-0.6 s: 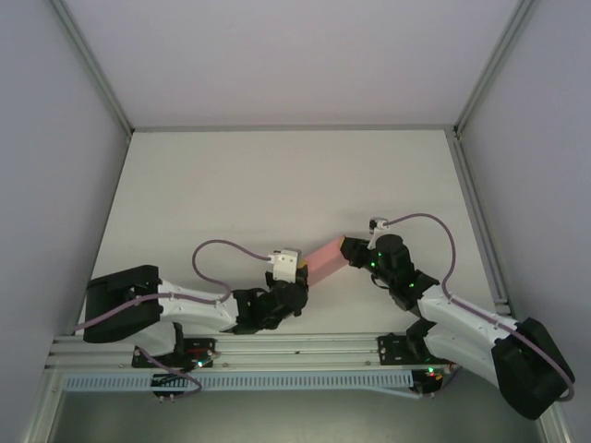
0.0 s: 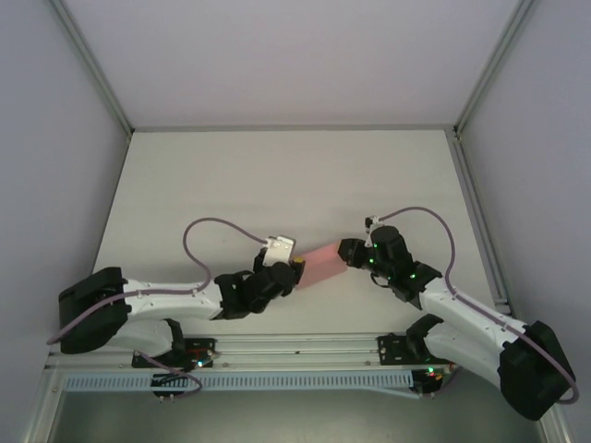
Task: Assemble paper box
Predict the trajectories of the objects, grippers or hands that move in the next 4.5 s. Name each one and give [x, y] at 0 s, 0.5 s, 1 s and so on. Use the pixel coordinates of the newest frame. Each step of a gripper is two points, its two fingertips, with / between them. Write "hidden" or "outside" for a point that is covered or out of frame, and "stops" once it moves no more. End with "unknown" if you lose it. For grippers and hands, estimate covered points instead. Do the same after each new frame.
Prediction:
pink paper box: [320, 265] [319, 268] [318, 271] [317, 264] [318, 244] [321, 222] [318, 231] stops
robot's left gripper: [279, 251]/[299, 257] [246, 197]/[280, 197] [218, 209]/[245, 197] [218, 209]/[246, 198] [216, 211]/[245, 201] [209, 212]/[239, 201] [206, 213]/[236, 203] [191, 202]/[223, 194] [157, 212]/[192, 205] [151, 218]/[184, 211]
robot's right gripper: [339, 241]/[345, 242] [326, 227]/[353, 226] [312, 262]/[311, 226] [317, 274]/[312, 246] [315, 240]/[316, 226] [320, 222]/[322, 211] [312, 250]/[316, 218] [342, 200]/[373, 179] [398, 205]/[433, 208] [401, 206]/[434, 211]

